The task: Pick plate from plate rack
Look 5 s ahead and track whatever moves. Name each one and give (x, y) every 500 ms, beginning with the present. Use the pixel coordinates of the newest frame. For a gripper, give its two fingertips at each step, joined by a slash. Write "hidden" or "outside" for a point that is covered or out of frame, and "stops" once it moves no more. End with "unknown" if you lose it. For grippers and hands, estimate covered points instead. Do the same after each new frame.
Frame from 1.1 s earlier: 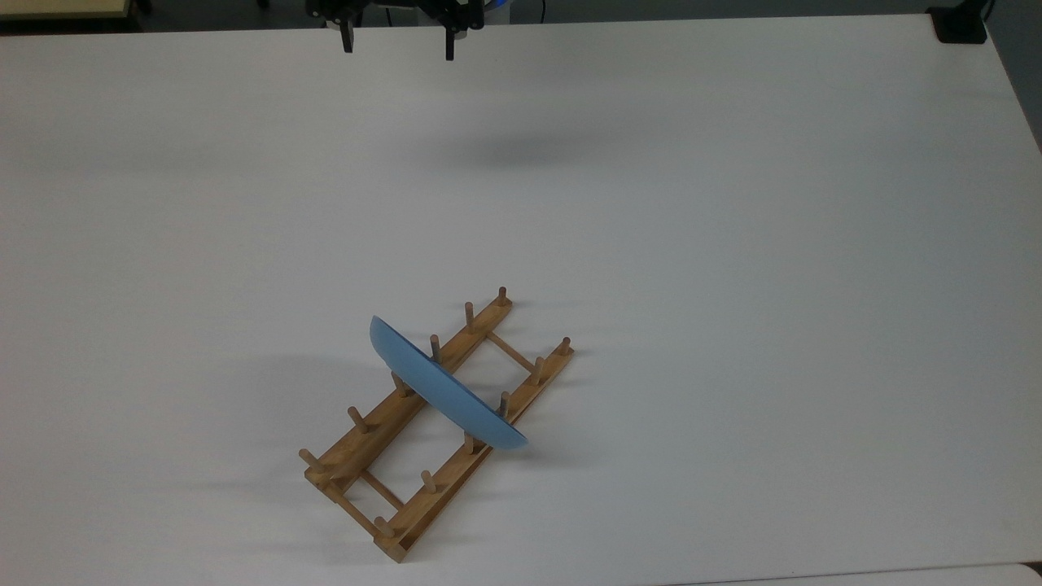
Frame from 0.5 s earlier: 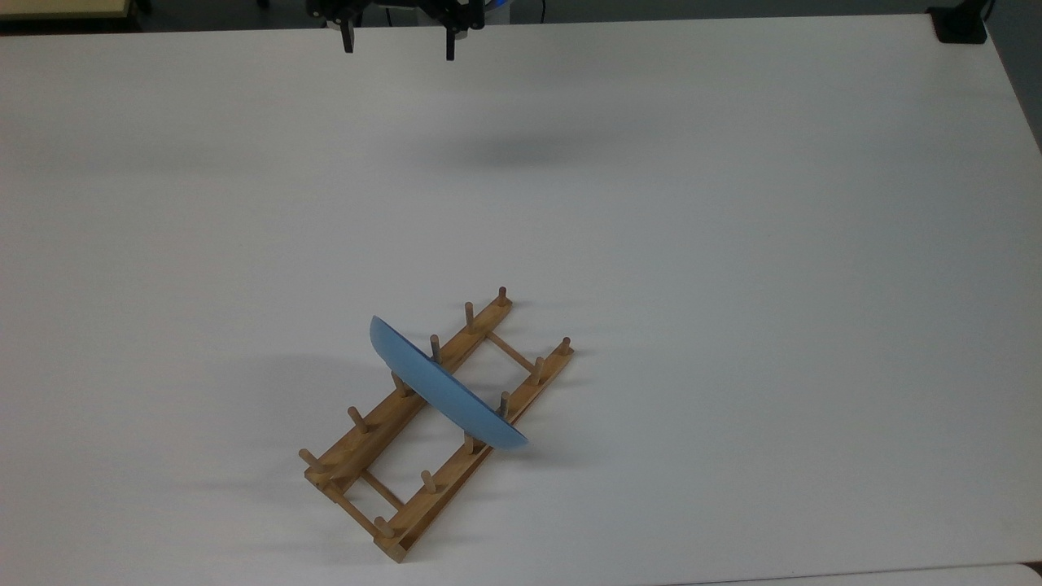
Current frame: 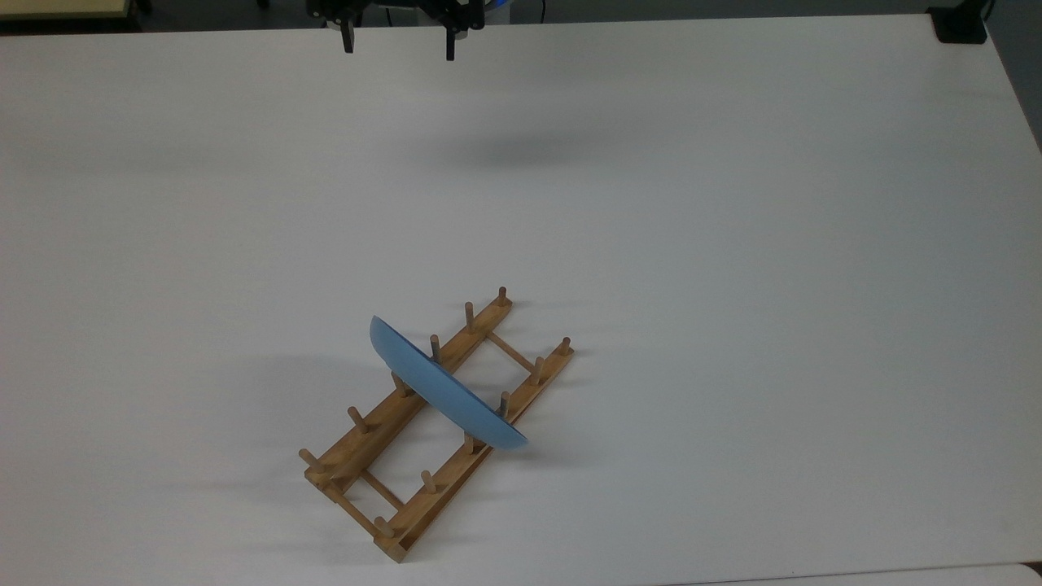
blue plate: (446, 384) (446, 384) (446, 384) (446, 384) (446, 384) (446, 384) (446, 384) (447, 384) (449, 383) (430, 368) (406, 339)
gripper: (356, 48)/(447, 55) (356, 48)/(447, 55) (358, 56)/(449, 63) (348, 119)/(442, 126) (340, 211)/(435, 218) (355, 297)/(427, 302) (368, 334)/(408, 338) (360, 335)/(390, 338) (360, 336)/(367, 336) (330, 316)/(337, 317) (311, 288)/(318, 289)

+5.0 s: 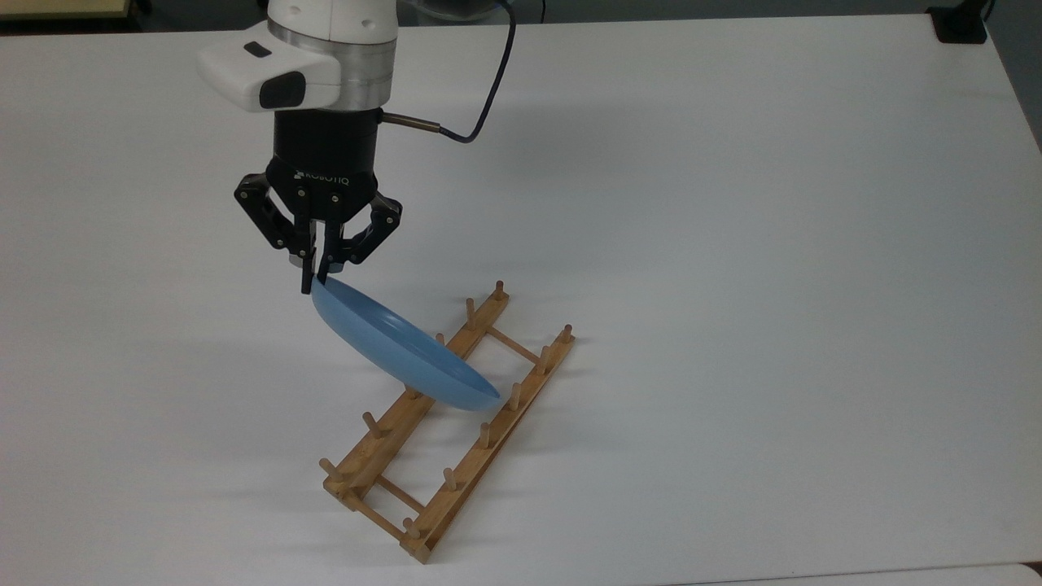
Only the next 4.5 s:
blue plate: (404, 343) (429, 276) (440, 214) (448, 181) (441, 138) (454, 148) stops
gripper: (310, 289)/(317, 290) (333, 240)/(340, 240) (351, 199)/(357, 197) (381, 214)/(385, 211) (369, 162)/(373, 159) (393, 181)/(401, 174) (363, 197)/(402, 170) (362, 177)/(426, 148) (379, 121)/(460, 102) (353, 41)/(447, 48)

